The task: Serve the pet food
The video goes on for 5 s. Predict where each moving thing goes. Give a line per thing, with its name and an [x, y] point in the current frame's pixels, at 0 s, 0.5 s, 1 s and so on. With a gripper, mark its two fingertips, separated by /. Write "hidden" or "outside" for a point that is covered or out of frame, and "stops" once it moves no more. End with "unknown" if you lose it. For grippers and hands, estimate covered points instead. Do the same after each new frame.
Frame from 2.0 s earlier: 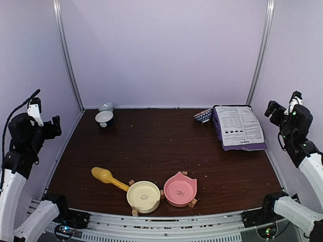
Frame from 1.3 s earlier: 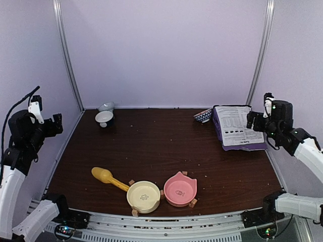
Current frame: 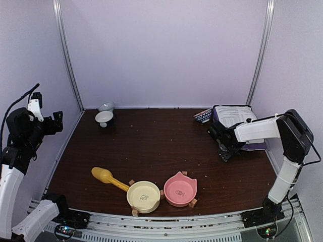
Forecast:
purple puppy food bag: [238, 128] [239, 127] [242, 126] [238, 141] [236, 142] [234, 141] [227, 142] [207, 140] [190, 140] stops
robot's left gripper: [43, 115]/[62, 113] [43, 115]/[62, 113] [46, 114]/[65, 113] [64, 114]/[80, 117] [67, 114]/[82, 118] [67, 114]/[83, 118] [66, 114]/[82, 118] [66, 114]/[82, 118] [67, 115]/[83, 119] [60, 119]/[76, 117] [65, 108]/[80, 103]
robot's right gripper: [228, 155]/[239, 143] [238, 145]/[238, 145] [253, 128]/[253, 127] [236, 116]/[236, 116] [228, 113]/[246, 104] [237, 116]/[252, 108] [235, 119]/[236, 119] [217, 106]/[217, 106] [192, 104]/[192, 104] [192, 88]/[206, 97] [201, 92]/[215, 99]

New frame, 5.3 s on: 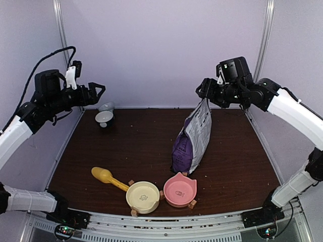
purple puppy food bag: [192, 139] [189, 140] [178, 137] [170, 134] [170, 134] [170, 134] [170, 134] [170, 134] [170, 134] [171, 134] [172, 135]
robot's left gripper: [89, 90]/[105, 88] [122, 99]/[139, 102] [134, 99]/[150, 100] [135, 99]/[152, 97] [136, 100]/[152, 97] [136, 100]/[152, 98] [136, 101]/[152, 99] stops
robot's right gripper: [198, 90]/[211, 96] [193, 99]/[193, 99] [171, 98]/[175, 99] [177, 96]/[186, 97] [176, 102]/[182, 102] [173, 102]/[177, 101] [175, 101]/[178, 100] [175, 101]/[178, 101] [172, 103]/[175, 102] [171, 104]/[174, 104] [174, 105]/[176, 105]

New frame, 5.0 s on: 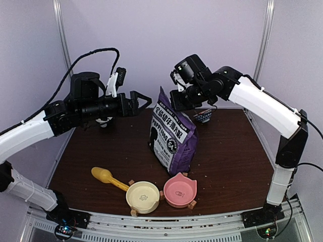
purple puppy food bag: [172, 135] [174, 133] [173, 134] [168, 138] [163, 141] stops
robot's left gripper: [135, 103]/[151, 101] [134, 103]/[151, 100] [134, 103]/[150, 100] [135, 107]/[149, 103] [138, 110]/[147, 106] [139, 111]/[146, 107] [141, 115]/[147, 112] [144, 115]/[149, 113] [152, 114]/[152, 114] stops
robot's right gripper: [174, 105]/[176, 105] [178, 103]/[182, 102] [178, 104]/[179, 104] [160, 109]/[160, 109] [150, 114]/[150, 114] [150, 114]/[150, 114] [150, 114]/[150, 114] [151, 114]/[151, 114] [154, 114]/[155, 114] [160, 113]/[160, 113] [161, 114]/[164, 113]

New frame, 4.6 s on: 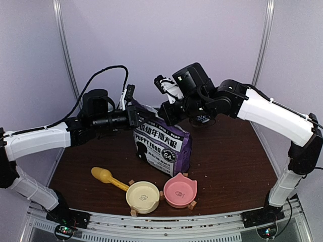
robot's left gripper: [153, 115]/[153, 115] [153, 116]/[153, 116] [152, 116]/[152, 116] [152, 116]/[152, 116] [150, 116]/[150, 116] [143, 114]/[148, 112] [145, 113]/[151, 111] [146, 117]/[151, 114] [151, 114]/[152, 114] stops
robot's right gripper: [160, 113]/[161, 113] [160, 115]/[163, 113] [156, 116]/[160, 114] [157, 114]/[158, 114] [158, 112]/[158, 112] [157, 112]/[158, 112] [153, 115]/[153, 115] [153, 116]/[154, 115] [154, 116]/[154, 115] [156, 115]/[156, 115] [158, 114]/[158, 114]

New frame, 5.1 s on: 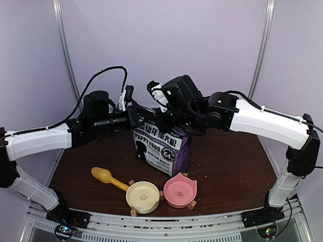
purple puppy food bag: [161, 140] [161, 140] [161, 140] [160, 139] [157, 136] [154, 136] [151, 136] [156, 135] stops
robot's left gripper: [152, 115]/[152, 115] [152, 115]/[152, 115] [151, 115]/[151, 115] [150, 119]/[150, 119] [136, 108]/[136, 108] [133, 107]/[133, 107] [134, 107]/[134, 107] [127, 110]/[132, 110] [100, 148]/[113, 144] [87, 154]/[100, 147] [74, 141]/[88, 136]
robot's right gripper: [158, 114]/[158, 114] [158, 113]/[159, 113] [158, 113]/[159, 113] [161, 109]/[161, 109] [175, 101]/[176, 101] [167, 104]/[176, 102] [153, 103]/[166, 98] [168, 101]/[168, 101] [160, 95]/[180, 90] [117, 138]/[137, 122] [109, 182]/[121, 168]

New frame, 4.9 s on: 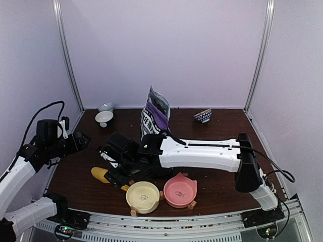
yellow plastic scoop: [108, 178] [108, 178] [108, 178] [107, 178] [107, 175] [124, 142] [142, 121] [155, 129] [156, 130] stops
robot's left gripper: [76, 145]/[90, 139] [73, 142]/[87, 137] [72, 141]/[86, 136] [70, 140]/[85, 135] [66, 135]/[81, 133] [58, 108]/[73, 114] [88, 103]/[95, 118] [114, 100]/[114, 118] [120, 110]/[120, 116] [121, 114]/[121, 115] [127, 126]/[127, 127]
robot's right gripper: [110, 180]/[123, 165] [112, 186]/[122, 174] [116, 185]/[122, 178] [116, 184]/[120, 179] [113, 181]/[116, 177] [114, 129]/[119, 126] [154, 131]/[157, 131] [166, 138]/[168, 140] [166, 138]/[168, 141] [167, 137]/[169, 140] [178, 115]/[181, 126]

